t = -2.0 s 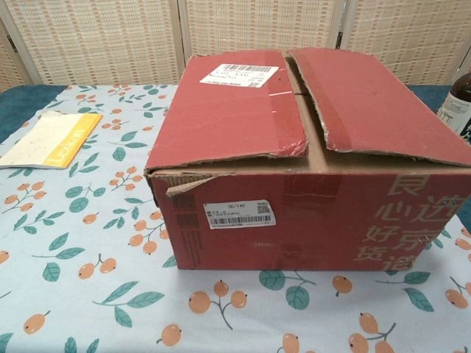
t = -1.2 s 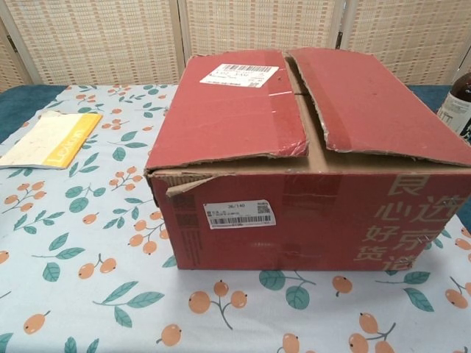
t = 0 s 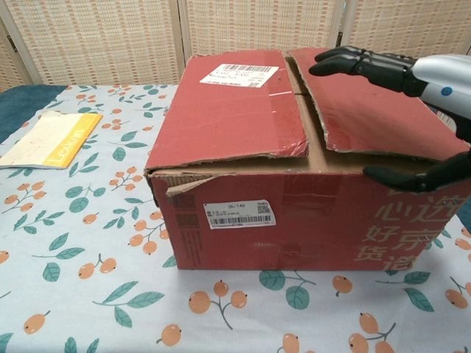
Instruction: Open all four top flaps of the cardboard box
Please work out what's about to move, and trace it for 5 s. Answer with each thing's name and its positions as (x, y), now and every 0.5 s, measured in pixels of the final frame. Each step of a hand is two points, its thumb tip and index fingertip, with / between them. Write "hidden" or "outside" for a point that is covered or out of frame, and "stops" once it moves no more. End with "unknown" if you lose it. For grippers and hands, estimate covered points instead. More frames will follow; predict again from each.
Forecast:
red cardboard box: (303, 162) (303, 162) (303, 161) (308, 154) (314, 149) (313, 152) stops
left robot hand: outside outside outside outside outside outside (1, 176)/(42, 85) (62, 157)/(110, 53) (112, 162)/(158, 57) (164, 162)/(207, 59) (182, 165)/(227, 62)
right robot hand: (364, 171)/(310, 71) (325, 159)/(272, 62) (310, 141)/(261, 41) (371, 94)/(329, 9) (445, 49)/(412, 0) outside outside outside outside outside outside

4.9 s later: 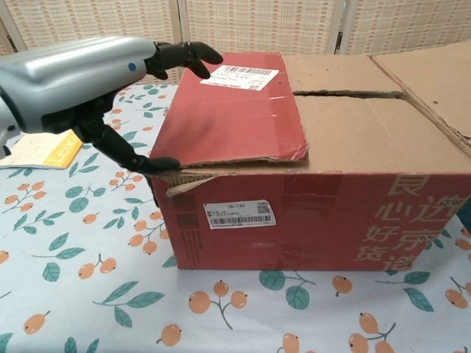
red cardboard box: (313, 154) (313, 154) (313, 153) (313, 152) (313, 150) (312, 149) (311, 149) (308, 147) (300, 144) (299, 148) (304, 151)
left robot hand: (178, 163)/(222, 60) (198, 174)/(247, 67) (210, 171)/(255, 64) (215, 160)/(259, 52) (217, 148)/(260, 35) (213, 130)/(254, 13) (202, 103)/(239, 0) (188, 68)/(219, 0) (149, 21)/(179, 0) (82, 8)/(114, 0) outside

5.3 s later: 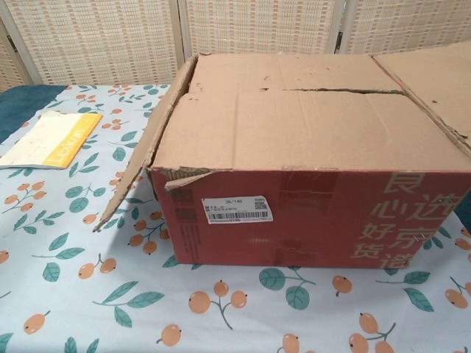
red cardboard box: (306, 152) (306, 152) (306, 152) (306, 150) (306, 141) (305, 137) (306, 143) (306, 152) stops
right robot hand: outside outside (349, 94)/(330, 32) (331, 75)/(310, 18) (325, 35)/(305, 0) outside outside outside (347, 27)/(324, 17) (336, 63)/(310, 37) (344, 58)/(309, 31)

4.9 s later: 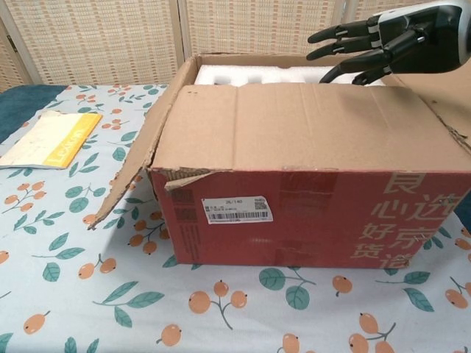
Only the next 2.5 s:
red cardboard box: (306, 152) (305, 145) (301, 132) (295, 135) (301, 165) (307, 186)
right robot hand: (340, 68)/(308, 40) (355, 30)/(312, 1) outside outside (424, 31)/(404, 7) (449, 59)/(424, 18)

